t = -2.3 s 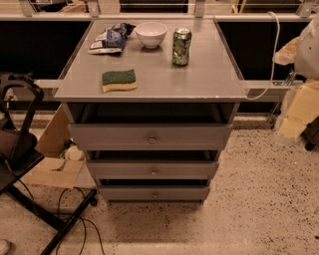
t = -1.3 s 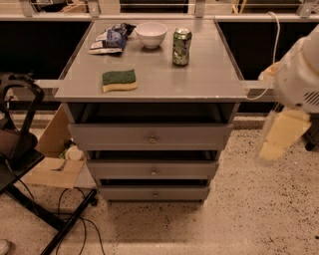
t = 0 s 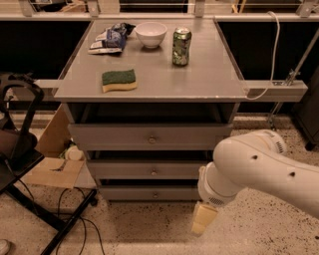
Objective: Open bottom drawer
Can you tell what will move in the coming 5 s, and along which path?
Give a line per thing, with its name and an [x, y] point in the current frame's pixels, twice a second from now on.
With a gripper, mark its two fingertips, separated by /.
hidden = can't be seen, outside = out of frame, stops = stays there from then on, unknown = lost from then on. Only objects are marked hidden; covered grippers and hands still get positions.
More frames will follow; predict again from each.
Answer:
robot gripper with yellow fingers: [196, 236]/[192, 227] [189, 238]/[185, 229] [185, 238]/[182, 229] [173, 238]/[170, 232] [171, 235]/[168, 229] [173, 229]/[171, 224] [174, 228]/[173, 224] [175, 231]/[174, 226] [179, 227]/[178, 223] [182, 223]/[181, 219] [180, 222]/[179, 218]

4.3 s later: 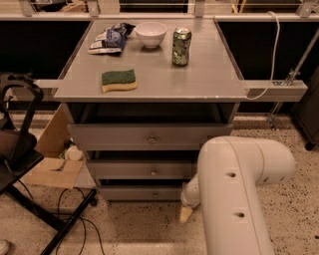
robot gripper with yellow fingers: [182, 223]/[181, 219] [181, 222]/[180, 218] [180, 220]/[179, 216] [180, 216]/[180, 212] [181, 207]/[180, 203] [181, 200]/[180, 196] [180, 193]/[179, 189] [179, 197]/[178, 193] [179, 200]/[178, 196] [181, 197]/[180, 193] [183, 200]/[182, 196]

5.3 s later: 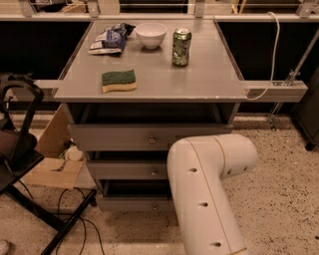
robot gripper with yellow fingers: [183, 204]/[182, 200] [183, 197]/[182, 193] [183, 194]/[182, 190] [184, 197]/[183, 193] [185, 198]/[184, 194] [184, 196]/[183, 192] [182, 193]/[181, 189] [180, 194]/[179, 190] [180, 204]/[179, 200] [180, 210]/[179, 206] [180, 208]/[179, 204]

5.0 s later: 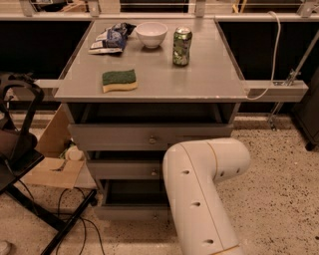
robot gripper with yellow fingers: [180, 208]/[179, 204] [181, 210]/[180, 206] [181, 211]/[180, 207] [181, 212]/[180, 208] [181, 213]/[180, 209] [181, 214]/[180, 210] [181, 215]/[180, 211] [181, 216]/[180, 212] [181, 216]/[180, 212] [183, 225]/[182, 220] [189, 249]/[188, 244]

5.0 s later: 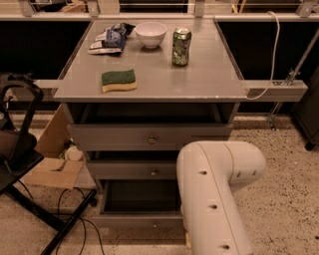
gray wooden drawer with knob: [154, 204] [154, 211] [154, 218] [154, 218] [155, 218] [155, 221] [155, 223] [155, 226] [155, 227] stops
robot gripper with yellow fingers: [189, 249]/[188, 244] [191, 246]/[189, 241] [192, 251]/[190, 246] [193, 251]/[191, 246] [194, 252]/[192, 247] [194, 253]/[192, 251] outside outside outside outside outside

